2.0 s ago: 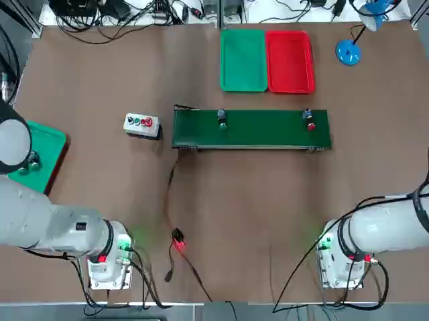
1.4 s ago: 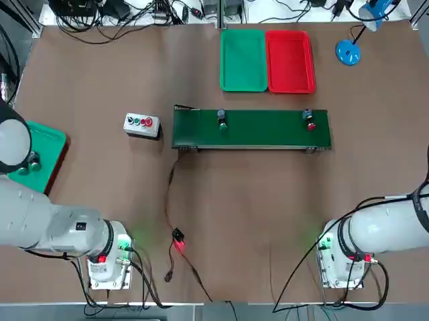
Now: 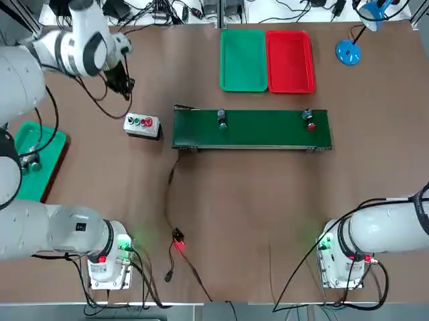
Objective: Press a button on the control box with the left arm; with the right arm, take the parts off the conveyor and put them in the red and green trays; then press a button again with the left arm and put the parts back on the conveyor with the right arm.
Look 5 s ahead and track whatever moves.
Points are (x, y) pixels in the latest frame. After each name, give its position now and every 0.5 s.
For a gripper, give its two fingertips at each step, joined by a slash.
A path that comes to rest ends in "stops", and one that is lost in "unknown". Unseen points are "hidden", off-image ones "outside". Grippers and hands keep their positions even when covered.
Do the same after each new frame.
left gripper: (126, 100)/(129, 99) (135, 116)/(137, 116) (137, 120)/(139, 120) (139, 121)/(142, 120) (140, 120)/(143, 120) (140, 119)/(143, 119) (141, 119)/(144, 118) (128, 82)/(139, 82) (119, 56)/(135, 55) outside outside

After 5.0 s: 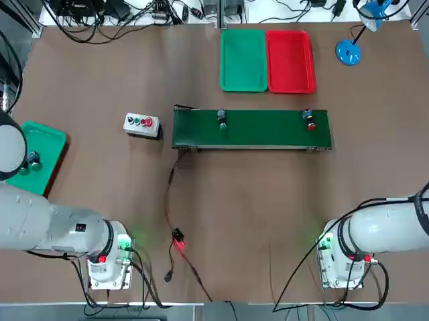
red push-button part: (309, 120) (309, 120) (309, 120) (309, 120) (309, 120) (309, 120) (309, 120) (309, 120) (307, 114) (304, 104) (303, 92)
right gripper: outside outside (319, 43)/(340, 39) (311, 78)/(330, 74) (305, 107)/(322, 104) (304, 113)/(318, 110) (302, 120)/(314, 117) (303, 120)/(313, 118) (302, 114)/(311, 112) (300, 104)/(308, 102) (299, 92)/(307, 90)

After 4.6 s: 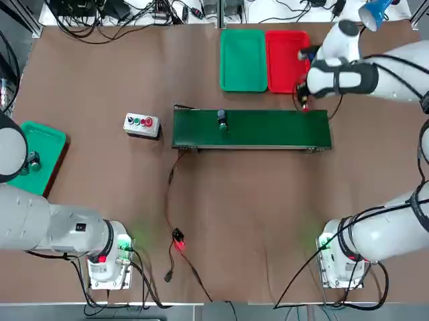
red push-button part: (304, 102) (303, 89) (303, 77) (302, 67) (301, 68) (300, 69) (300, 69) hidden hidden hidden hidden
right gripper: (300, 102)/(308, 100) (299, 90)/(307, 88) (299, 77)/(307, 75) (297, 66)/(305, 64) (285, 61)/(297, 59) (273, 56)/(289, 53) (250, 66)/(268, 62) (226, 91)/(245, 88) (215, 113)/(231, 111) (216, 120)/(228, 119) (217, 119)/(227, 118)

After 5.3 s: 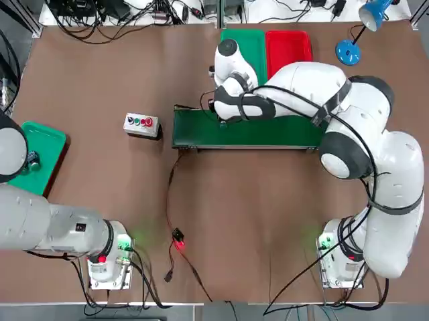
green push-button part: (222, 118) (226, 106) hidden hidden hidden hidden hidden hidden (254, 72) stops
right gripper: (217, 118)/(227, 117) (221, 106)/(231, 104) (247, 66)/(256, 64) (248, 67)/(257, 65) (250, 68)/(259, 66) (251, 69)/(259, 68) (250, 69)/(260, 68) (255, 53)/(269, 52) outside outside outside

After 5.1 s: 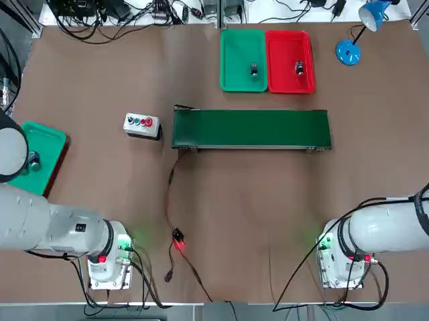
left gripper: outside outside outside (105, 54)/(114, 54) (116, 78)/(122, 77) (127, 101)/(130, 100) (134, 114)/(136, 114) (135, 119)/(137, 118) (135, 119)/(138, 119) (137, 120)/(139, 120) outside

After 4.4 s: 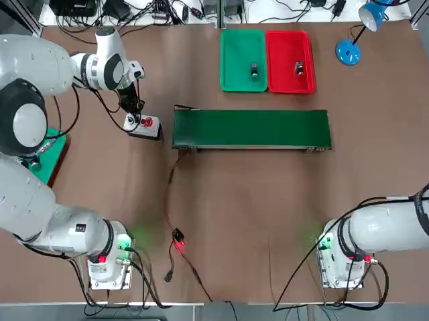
right gripper: outside outside outside outside outside (316, 17)/(334, 15) (310, 30)/(327, 28) (298, 51)/(316, 49) (296, 58)/(312, 55) (293, 64)/(309, 62) (295, 68)/(306, 66)

